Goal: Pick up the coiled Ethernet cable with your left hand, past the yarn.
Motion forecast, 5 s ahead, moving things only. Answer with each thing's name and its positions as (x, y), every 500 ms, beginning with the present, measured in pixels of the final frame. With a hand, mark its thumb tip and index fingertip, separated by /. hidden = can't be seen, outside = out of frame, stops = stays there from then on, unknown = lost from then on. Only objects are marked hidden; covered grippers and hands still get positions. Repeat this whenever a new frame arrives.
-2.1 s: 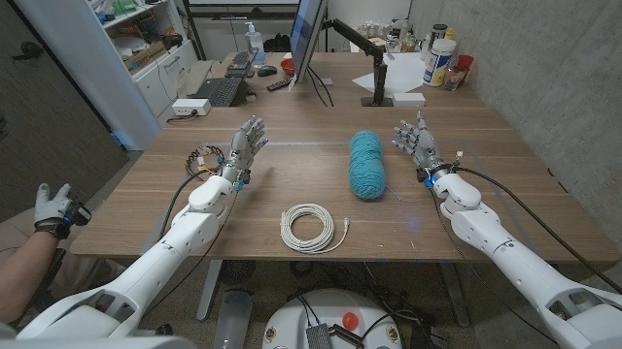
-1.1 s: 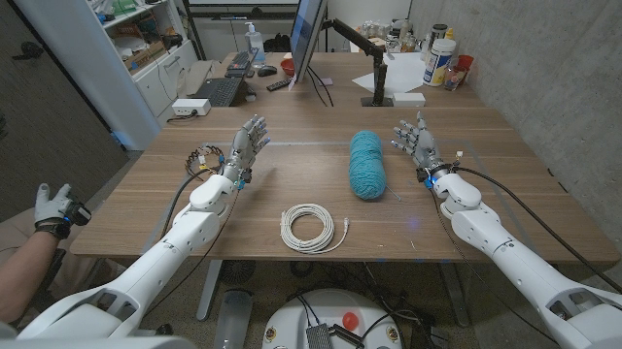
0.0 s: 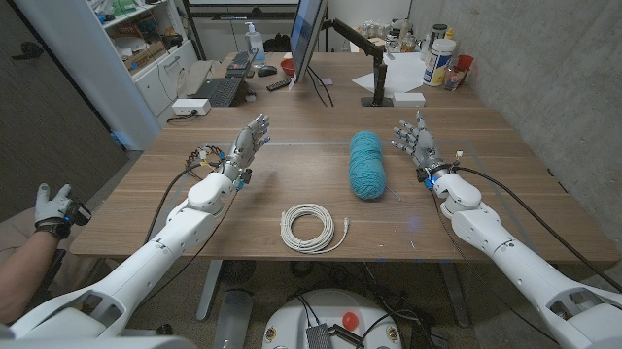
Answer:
left robot hand: (262, 114)/(268, 118) (265, 112)/(271, 114) (262, 111)/(268, 112) (265, 111)/(271, 112) (267, 112)/(273, 113) (269, 115)/(275, 116) (272, 118)/(277, 119) (274, 121)/(279, 121) (275, 122)/(280, 122) stops

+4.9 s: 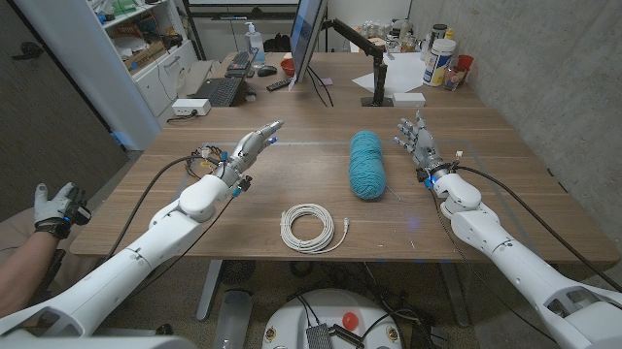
left robot hand: (278, 123)/(283, 121) (281, 126)/(286, 122) (284, 128)/(288, 124) (289, 131)/(291, 125) (293, 134)/(295, 127) (296, 136)/(297, 128) (300, 139)/(301, 129) (305, 143)/(305, 132) (310, 147)/(309, 135) (315, 151)/(314, 138) (315, 152)/(315, 138)

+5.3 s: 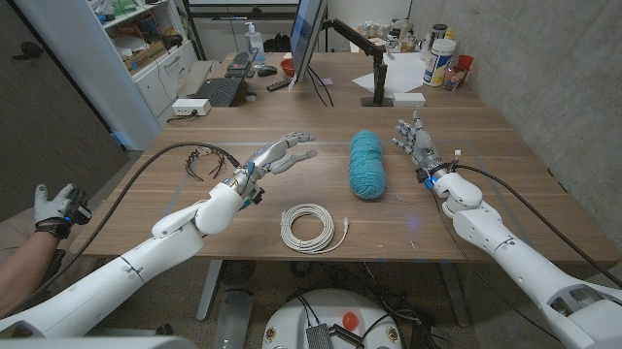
left robot hand: (316, 153)/(315, 139) (318, 157)/(317, 138) (320, 167)/(319, 135) (324, 173)/(323, 139) (325, 176)/(326, 143) (327, 179)/(328, 145) (328, 181)/(329, 147) (328, 184)/(331, 151) (328, 187)/(333, 155) (328, 190)/(335, 159) (328, 194)/(335, 163)

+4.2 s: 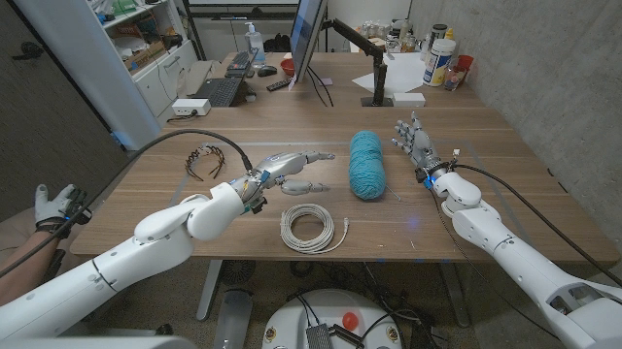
left robot hand: (328, 188)/(334, 156) (328, 192)/(335, 160) (328, 196)/(335, 165) (328, 198)/(336, 167) (328, 197)/(335, 166) (327, 198)/(334, 167) (327, 200)/(334, 168) (327, 203)/(335, 171) (326, 205)/(335, 174) (325, 209)/(333, 177) (323, 212)/(331, 180)

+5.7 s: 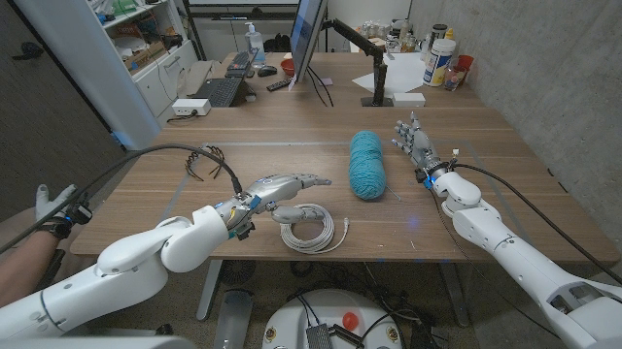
left robot hand: (322, 215)/(330, 182) (318, 220)/(328, 188) (316, 224)/(323, 196) (313, 229)/(320, 204) (311, 235)/(319, 207) (310, 245)/(320, 205) (308, 250)/(318, 212) (306, 252)/(317, 216) (304, 253)/(316, 219) (303, 255)/(314, 221) (303, 256)/(312, 224)

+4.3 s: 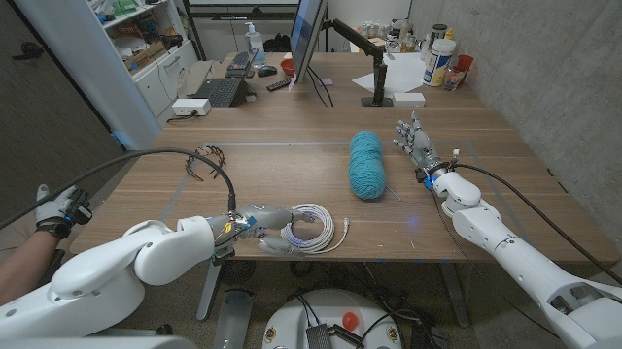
left robot hand: (303, 254)/(315, 220) (303, 255)/(313, 223) (302, 257)/(311, 226) (299, 256)/(309, 227) (297, 254)/(305, 226) (296, 253)/(302, 224) stops

